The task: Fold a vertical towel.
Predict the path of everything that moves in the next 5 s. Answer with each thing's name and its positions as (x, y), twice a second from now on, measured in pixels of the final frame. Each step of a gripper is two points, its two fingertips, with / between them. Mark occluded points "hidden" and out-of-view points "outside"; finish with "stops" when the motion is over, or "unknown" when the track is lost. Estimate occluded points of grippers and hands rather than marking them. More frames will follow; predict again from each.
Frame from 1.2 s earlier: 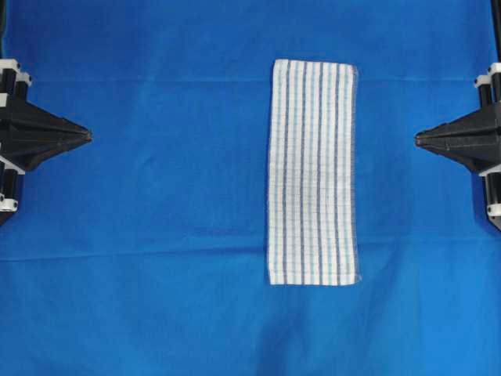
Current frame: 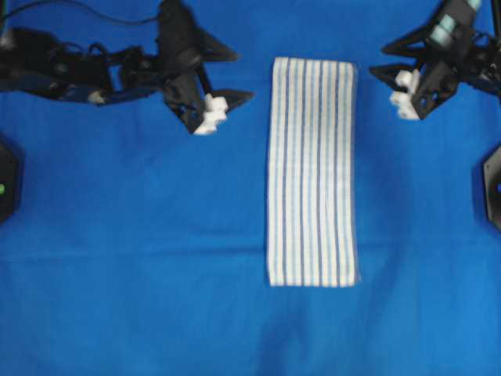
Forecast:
blue-striped white towel: (313, 172) (313, 172) (313, 171) (314, 165) (315, 153) (317, 140) (319, 153) (319, 172) (318, 181) (318, 190) (318, 193)
robot's left gripper: (238, 56)/(254, 101) (262, 45)/(280, 83) (275, 56)/(285, 76) (281, 67)/(284, 73) (281, 41)/(284, 47) (278, 38)/(281, 44) (274, 41)/(277, 48) (283, 113)/(284, 122) (269, 193)/(268, 201) (272, 210)/(271, 218) (274, 202)/(271, 229)
robot's right gripper: (366, 80)/(389, 45) (349, 83)/(371, 51) (348, 81)/(362, 60) (350, 77)/(359, 63) (348, 51)/(357, 37) (355, 39)/(365, 25) (377, 44)/(388, 28) (377, 103)/(384, 85) (375, 193)/(376, 174) (368, 214)/(369, 197) (365, 224)/(366, 192)

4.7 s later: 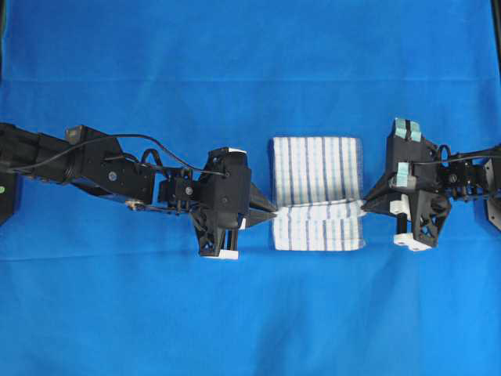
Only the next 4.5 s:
robot's left gripper: (272, 211)/(271, 219) (276, 196)/(271, 240) (259, 195)/(252, 244) (179, 168)/(168, 223) (82, 142)/(71, 196) (66, 146)/(57, 194) (67, 138)/(61, 186) stops
robot's right gripper: (367, 214)/(368, 196) (365, 239)/(365, 194) (371, 237)/(366, 185) (431, 198)/(423, 137) (482, 184)/(473, 121) (469, 186)/(463, 129) (465, 186)/(459, 129) stops

